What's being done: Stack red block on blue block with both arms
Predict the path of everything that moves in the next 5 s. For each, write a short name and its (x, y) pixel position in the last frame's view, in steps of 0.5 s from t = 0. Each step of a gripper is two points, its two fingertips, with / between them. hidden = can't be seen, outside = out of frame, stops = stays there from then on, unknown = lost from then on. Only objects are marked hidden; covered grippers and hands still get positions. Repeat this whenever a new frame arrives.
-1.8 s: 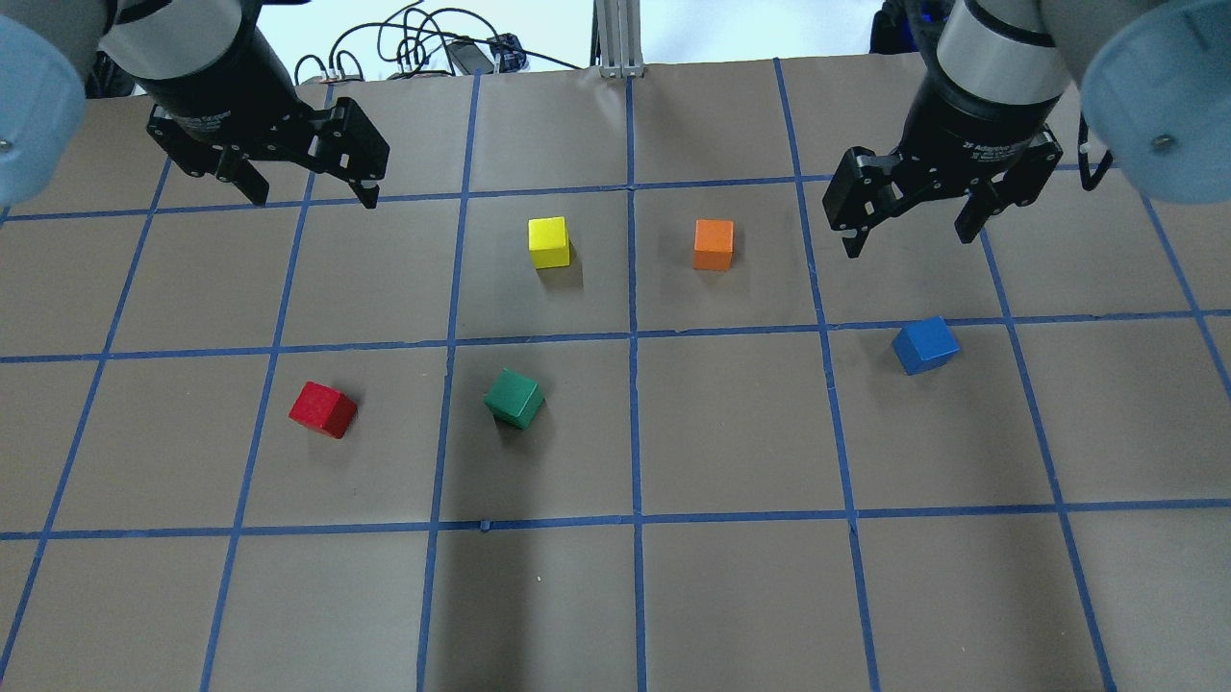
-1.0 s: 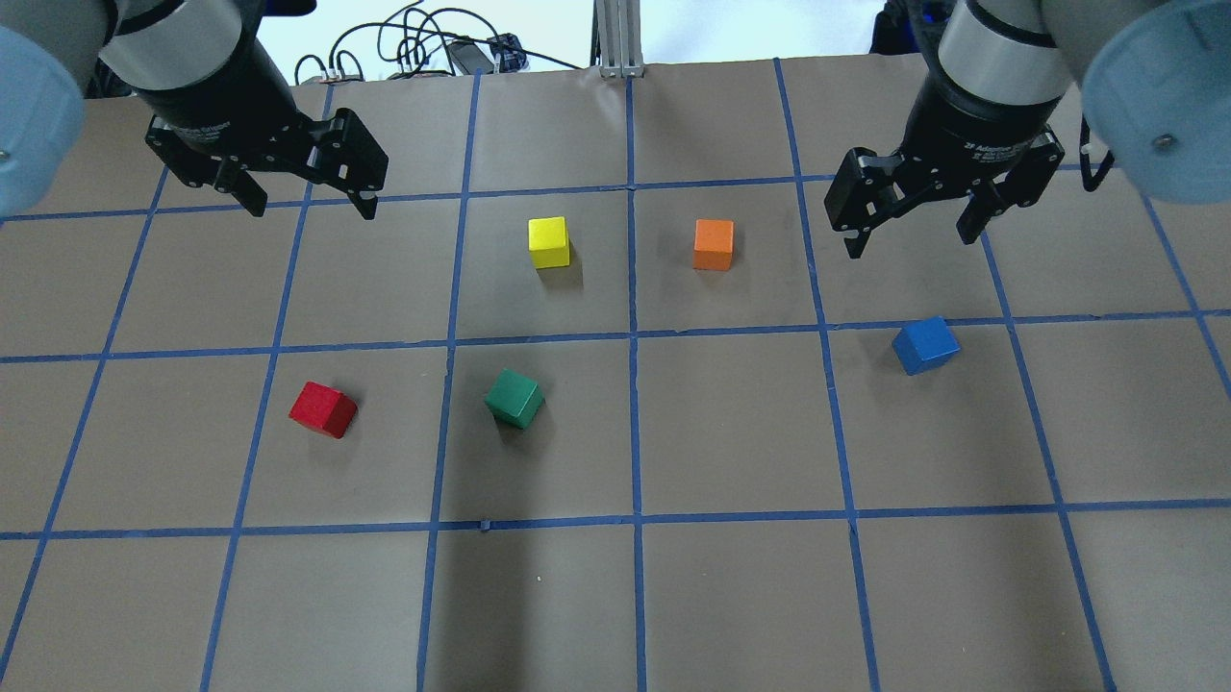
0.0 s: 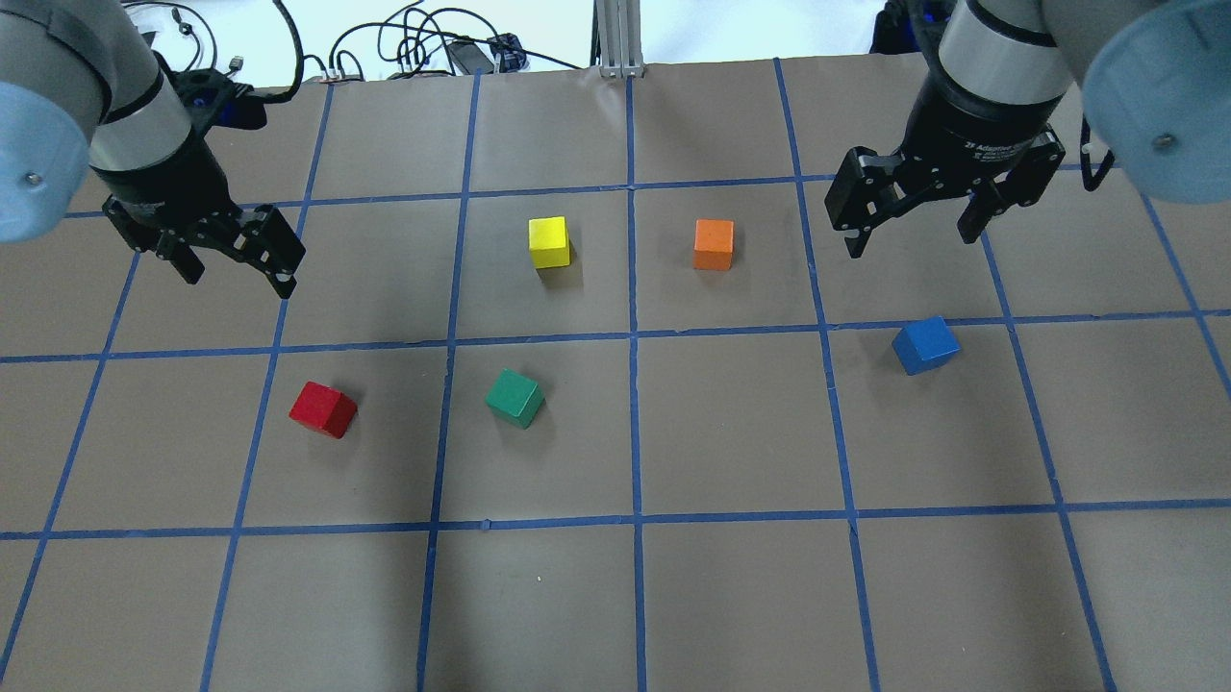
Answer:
red block: (323, 409) (323, 409) (323, 409) (323, 409) (323, 399) (372, 340) (452, 307) (531, 326) (610, 345) (632, 351) (633, 352)
robot's left gripper: (202, 273)/(290, 285) (240, 328)/(310, 345) (276, 373)/(340, 389) (284, 398)/(346, 411) (300, 404)/(341, 413) (324, 344)/(362, 351) (454, 283)/(496, 285) (577, 307)/(619, 308) (608, 339)/(648, 341) (592, 328)/(658, 332) (505, 256)/(577, 264)
robot's right gripper: (856, 248)/(959, 235) (856, 249)/(960, 236) (857, 248)/(960, 236) (856, 249)/(960, 236) (856, 249)/(960, 236) (856, 248)/(959, 236) (857, 247)/(961, 235) (858, 245)/(962, 233) (867, 239)/(971, 228) (881, 233)/(986, 225) (860, 239)/(958, 235)

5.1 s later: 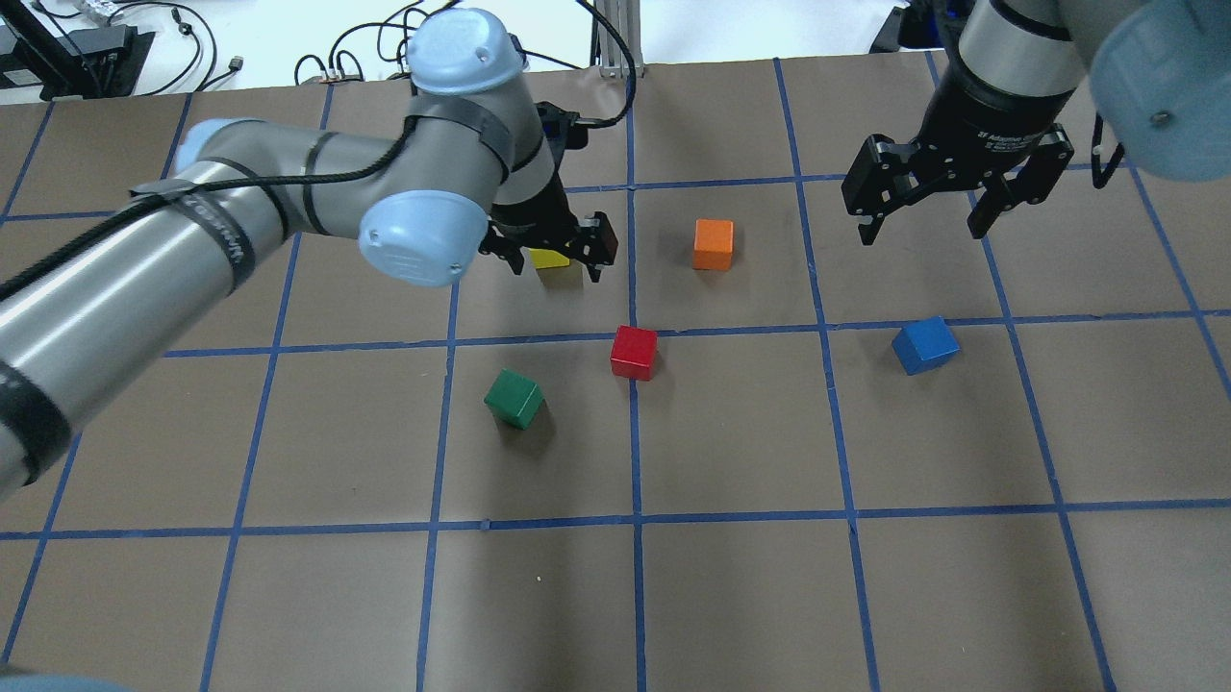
red block: (633, 352) (633, 352) (633, 352) (633, 352) (633, 352) (633, 352) (633, 351) (633, 350) (694, 316) (767, 276) (848, 265)
robot's left gripper: (482, 242)/(555, 251) (341, 221)/(426, 229) (266, 232)/(361, 241) (256, 222)/(354, 230) stops
robot's right gripper: (850, 241)/(946, 238) (739, 234)/(825, 240) (666, 255)/(746, 264) (620, 287)/(693, 293) (612, 307)/(681, 317) (611, 323)/(678, 334) (607, 333)/(671, 346) (618, 342)/(657, 350) (634, 314)/(675, 323) (740, 267)/(787, 272) (846, 262)/(895, 260)

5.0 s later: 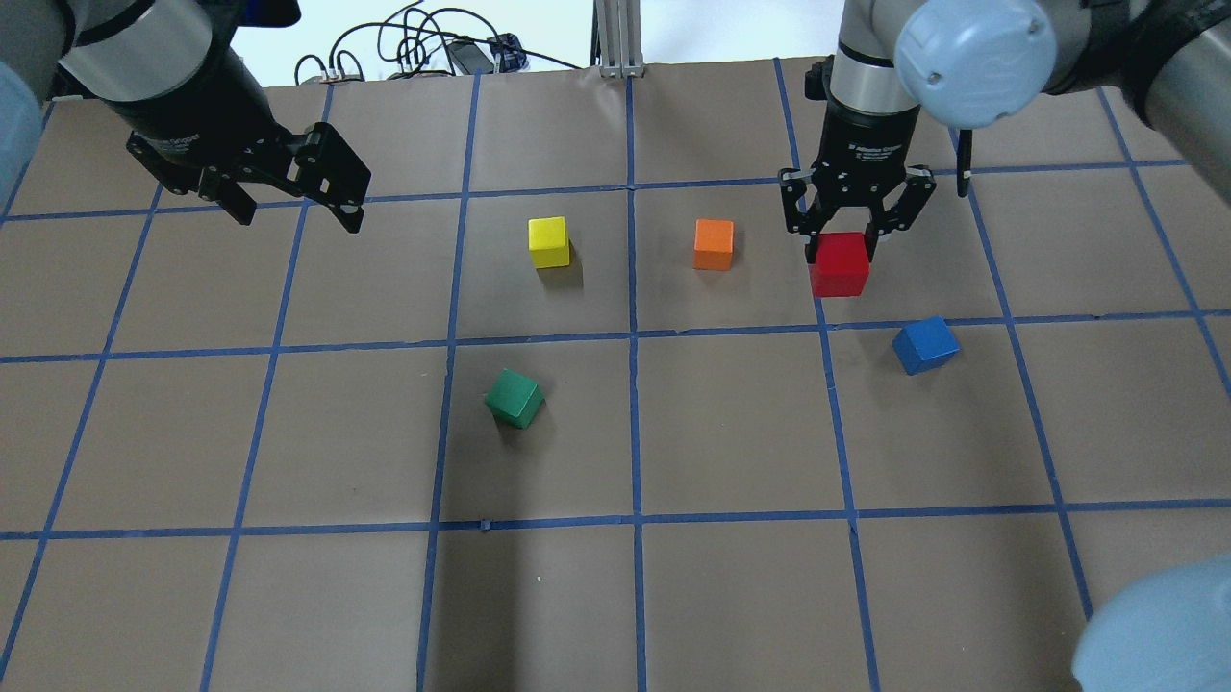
red block: (839, 263) (942, 284) (946, 308) (944, 313) (945, 315) stops
robot's right gripper: (837, 261)/(886, 259) (927, 280)/(970, 272) (926, 305)/(965, 296) (925, 308)/(964, 299) (926, 308)/(964, 299) (927, 314)/(965, 304) (925, 322)/(964, 312) (922, 322)/(966, 311) (919, 309)/(985, 293) (948, 245)/(1026, 229) (943, 185)/(1042, 174)

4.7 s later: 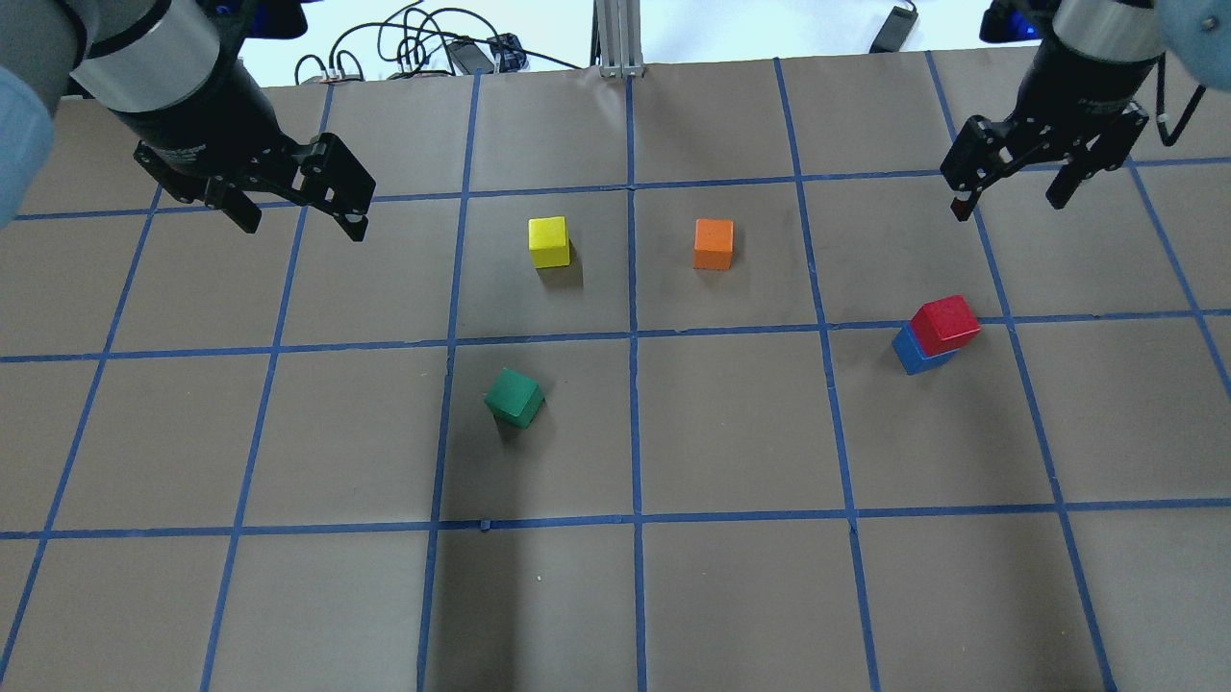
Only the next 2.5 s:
robot's right gripper: (959, 217)/(1047, 204) (920, 195)/(1019, 184) (908, 207)/(1007, 200) (897, 198)/(1004, 194) (878, 211)/(988, 216) (874, 209)/(984, 215)

